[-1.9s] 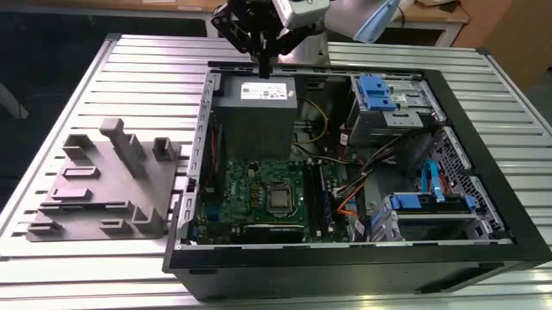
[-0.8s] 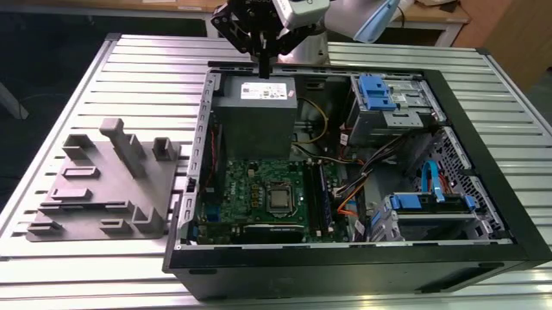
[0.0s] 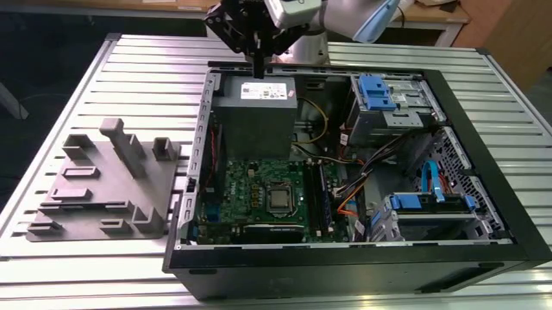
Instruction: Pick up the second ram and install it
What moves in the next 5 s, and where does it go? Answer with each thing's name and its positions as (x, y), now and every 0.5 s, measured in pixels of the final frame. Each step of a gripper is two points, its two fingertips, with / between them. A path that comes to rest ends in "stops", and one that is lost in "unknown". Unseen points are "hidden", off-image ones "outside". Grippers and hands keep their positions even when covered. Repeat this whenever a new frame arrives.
gripper: (259, 80)/(259, 80) (252, 80)/(252, 80) (245, 80)/(245, 80) (239, 80)/(239, 80) (235, 80)/(235, 80) (233, 81)/(233, 81) (231, 81)/(231, 81) (227, 81)/(227, 81) (224, 81)/(224, 81) (219, 81)/(219, 81) (213, 81)/(213, 81)

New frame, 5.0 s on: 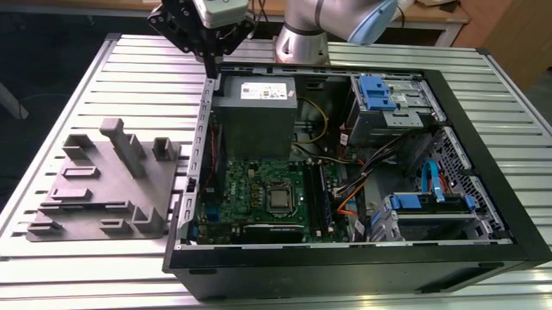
gripper: (213, 81)/(213, 81) (208, 81)/(208, 81) (202, 81)/(202, 81) (196, 81)/(196, 81) (192, 82)/(192, 82) (187, 82)/(187, 82) (183, 82)/(183, 82) (176, 82)/(176, 82) (167, 82)/(167, 82) (159, 83)/(159, 83) (154, 84)/(154, 84)

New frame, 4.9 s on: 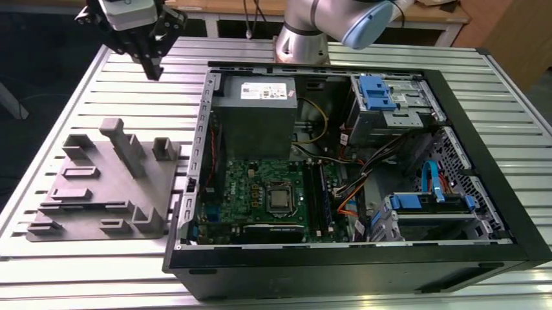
gripper: (155, 84)/(155, 84) (150, 86)/(150, 86) (146, 89)/(146, 89) (142, 94)/(142, 94) (137, 98)/(137, 98) (131, 101)/(131, 101) (125, 105)/(125, 105) (119, 110)/(119, 110) (113, 115)/(113, 115) (106, 119)/(106, 119) (97, 125)/(97, 125)

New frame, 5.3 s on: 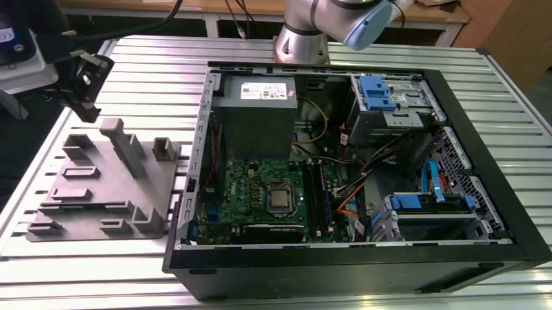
gripper: (93, 128)/(93, 128) (86, 134)/(86, 134) (82, 140)/(82, 140) (79, 145)/(79, 145) (76, 151)/(76, 151) (73, 157)/(73, 157) (69, 161)/(69, 161) (66, 166)/(66, 166) (65, 170)/(65, 170) (64, 173)/(64, 173) (63, 176)/(63, 176)

